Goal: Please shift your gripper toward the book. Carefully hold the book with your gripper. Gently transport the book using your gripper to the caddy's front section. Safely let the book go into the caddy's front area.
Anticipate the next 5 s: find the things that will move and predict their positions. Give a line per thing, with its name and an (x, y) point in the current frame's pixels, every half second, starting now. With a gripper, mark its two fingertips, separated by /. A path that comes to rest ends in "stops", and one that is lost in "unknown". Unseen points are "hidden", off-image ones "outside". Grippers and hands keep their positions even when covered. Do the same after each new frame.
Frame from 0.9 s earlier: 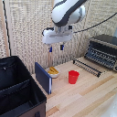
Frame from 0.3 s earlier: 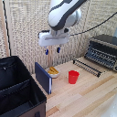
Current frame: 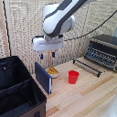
dark blue book: (43, 78) (43, 78) (43, 78) (43, 78) (43, 78) (44, 78) (45, 75) (49, 66) (53, 56) (57, 47) (57, 42)
gripper: (53, 56)/(43, 57) (51, 62)/(40, 63) (48, 68)/(37, 70) (47, 71)/(37, 73) (46, 72)/(38, 74) (43, 73)/(41, 74) (44, 71)/(41, 71) (47, 60)/(44, 61) (52, 50)/(49, 50) (56, 40)/(53, 41) (59, 35)/(55, 35)

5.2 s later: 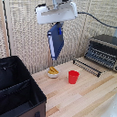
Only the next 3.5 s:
dark blue book: (56, 40) (54, 39) (48, 41) (42, 45) (31, 54) (22, 65) (15, 76) (10, 83)
gripper: (59, 34)/(56, 34) (59, 33)/(56, 33) (56, 33)/(53, 33) (48, 38)/(46, 38) (39, 46)/(37, 46) (31, 55)/(29, 54) (23, 65)/(21, 64) (17, 75)/(15, 74)

